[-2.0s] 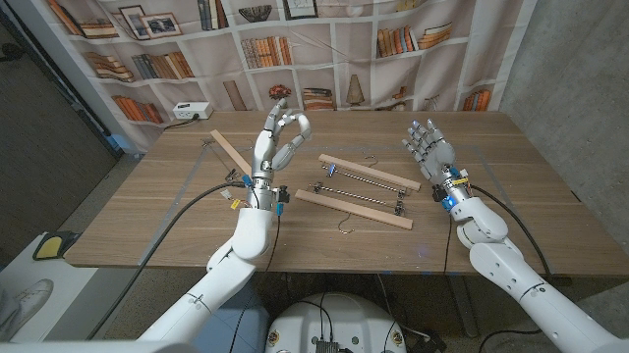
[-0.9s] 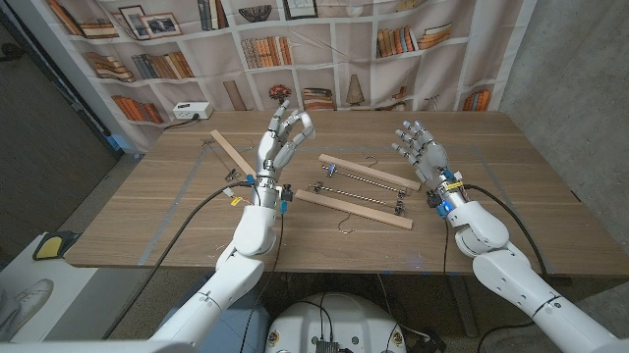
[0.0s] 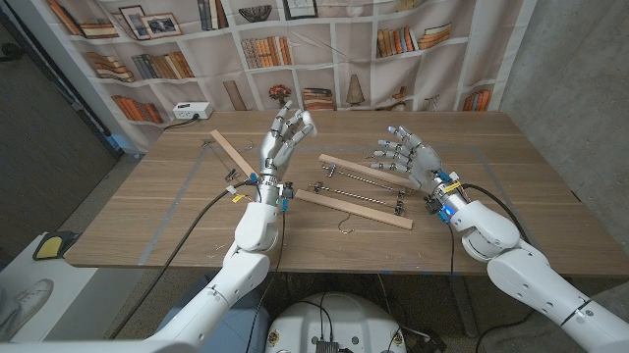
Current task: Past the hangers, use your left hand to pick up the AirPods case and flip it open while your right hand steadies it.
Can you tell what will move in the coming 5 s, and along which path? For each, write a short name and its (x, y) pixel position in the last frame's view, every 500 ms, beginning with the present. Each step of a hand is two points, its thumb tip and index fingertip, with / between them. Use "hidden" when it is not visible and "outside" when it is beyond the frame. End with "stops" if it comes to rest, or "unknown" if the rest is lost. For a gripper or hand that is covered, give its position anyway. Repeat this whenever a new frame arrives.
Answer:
white AirPods case: (310, 124) (312, 123) (312, 120) (311, 118) (311, 118) (313, 117) (316, 117) (318, 118) (319, 118) stops
left robot hand: (309, 128)/(304, 114) (311, 127)/(306, 113) (311, 124)/(306, 111) (309, 122)/(306, 108) (308, 122)/(306, 108) (308, 121)/(309, 108) (311, 121)/(313, 108) (312, 122)/(316, 109) (313, 122)/(317, 108) stops
right robot hand: (401, 127)/(390, 128) (397, 130)/(384, 134) (395, 135)/(377, 141) (395, 139)/(372, 149) (394, 143)/(368, 156) (391, 144)/(364, 158) (384, 145)/(357, 159) (379, 145)/(352, 158) (375, 145)/(348, 157) (372, 144)/(345, 156) (369, 142)/(341, 153)

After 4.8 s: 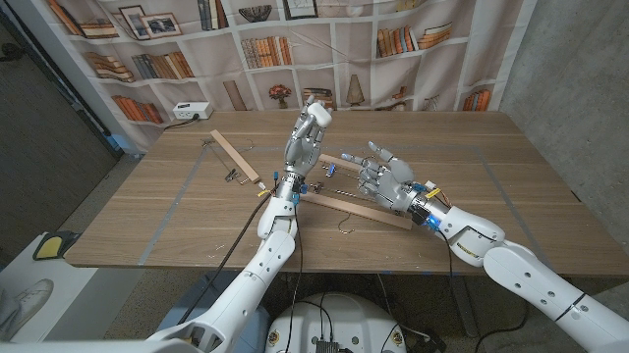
white AirPods case: (320, 115) (323, 114) (326, 114) (330, 115) (333, 116) (334, 117) (334, 118) (334, 118) stops
left robot hand: (313, 119)/(319, 106) (315, 118)/(322, 105) (318, 118)/(326, 104) (322, 118)/(330, 104) (324, 119)/(333, 105) (325, 121)/(334, 106) (325, 122)/(335, 107) (325, 122)/(335, 108) stops
right robot hand: (370, 143)/(342, 155) (368, 139)/(340, 151) (367, 135)/(339, 146) (364, 132)/(339, 141) (360, 130)/(335, 137) (355, 130)/(332, 137) (355, 127)/(332, 134) (353, 125)/(331, 132) stops

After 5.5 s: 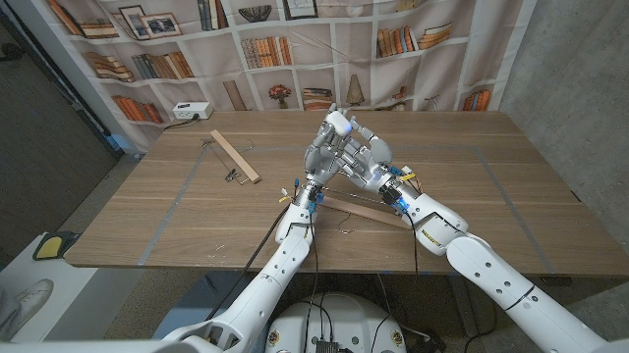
white AirPods case: (339, 123) (339, 123) (340, 124) (342, 126) (343, 126) (343, 126) (343, 127) (345, 127) (350, 127) (356, 128) (360, 129)
left robot hand: (330, 126)/(340, 112) (330, 126)/(340, 112) (330, 126)/(340, 112) (333, 128)/(340, 113) (334, 130)/(340, 113) (334, 130)/(340, 112) (333, 130)/(340, 111) (324, 126)/(338, 108) (315, 123)/(333, 103) (307, 121)/(326, 99) (297, 118)/(316, 96)
right robot hand: (351, 123)/(327, 128) (350, 124)/(327, 127) (349, 124)/(327, 126) (349, 124)/(326, 126) (347, 125)/(327, 126) (347, 126)/(327, 126) (346, 126)/(327, 126) (348, 126)/(329, 126) (352, 127)/(335, 126) (356, 128)/(340, 127) (360, 130)/(344, 129)

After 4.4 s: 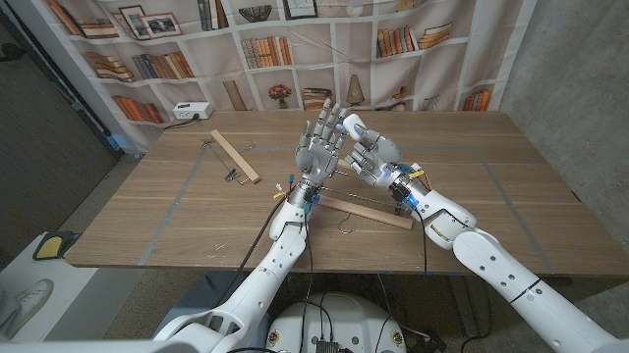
white AirPods case: (355, 127) (359, 129) (363, 130) (367, 131) (368, 133) (367, 136) (364, 138) (362, 140) (360, 142) stops
left robot hand: (309, 122)/(328, 100) (299, 119)/(318, 97) (290, 116)/(308, 93) (280, 114)/(298, 90) (271, 109)/(287, 85) (269, 105)/(283, 81) (269, 103)/(283, 79) (270, 102)/(284, 78) (271, 101)/(284, 78) (270, 107)/(280, 83) (269, 109)/(276, 83)
right robot hand: (356, 127)/(339, 126) (359, 129)/(343, 129) (362, 131)/(347, 131) (366, 133)/(351, 133) (366, 136)/(352, 136) (365, 139)/(351, 139) (362, 141)/(350, 141) (358, 144)/(350, 143) (355, 147)/(349, 145) (354, 148)/(351, 146) (351, 151)/(349, 148)

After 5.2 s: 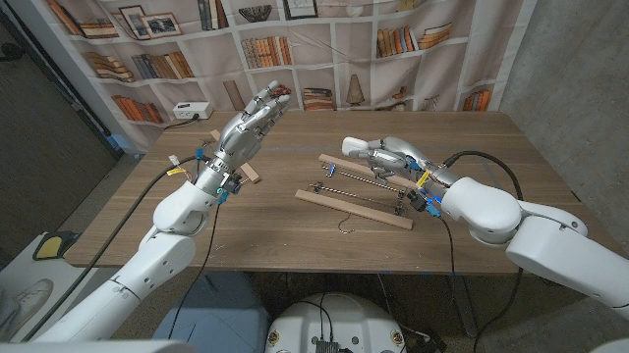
white AirPods case: (356, 147) (353, 150) (350, 150) (349, 150) (348, 149) (346, 151) (345, 152) (344, 153) (343, 154) (340, 154) (336, 155)
left robot hand: (268, 109)/(275, 82) (268, 110)/(273, 82) (272, 112)/(273, 82) (278, 114)/(274, 82) (288, 118)/(279, 80) (293, 121)/(280, 80) (301, 127)/(285, 83) (309, 136)/(292, 88) (313, 140)/(295, 90) (318, 145)/(301, 95) (321, 150)/(306, 98)
right robot hand: (350, 153)/(348, 149) (348, 156)/(346, 151) (346, 156)/(344, 151) (344, 156)/(343, 151) (342, 155)/(342, 150) (341, 156)/(341, 151) (341, 158)/(341, 152) (340, 159)/(340, 153) (338, 160)/(339, 154) (335, 160)/(336, 154) (331, 162)/(332, 155)

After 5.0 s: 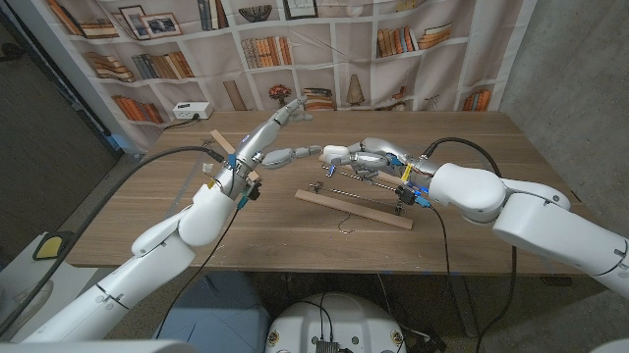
white AirPods case: (336, 155) (333, 156) (330, 156) (329, 157) (326, 158) (324, 159) (322, 158) (321, 159) (320, 160) stops
left robot hand: (321, 150)/(306, 98) (323, 153)/(311, 101) (320, 157)/(313, 104) (319, 159)/(313, 106) (315, 160)/(309, 107) (312, 160)/(306, 106) (312, 158)/(304, 105) (312, 155)/(300, 106) (312, 154)/(296, 106) stops
right robot hand: (331, 162)/(332, 155) (328, 163)/(329, 156) (326, 163)/(327, 156) (325, 164)/(326, 157) (322, 165)/(323, 158) (319, 166)/(321, 159) (317, 166)/(320, 159) (317, 169)/(320, 159) stops

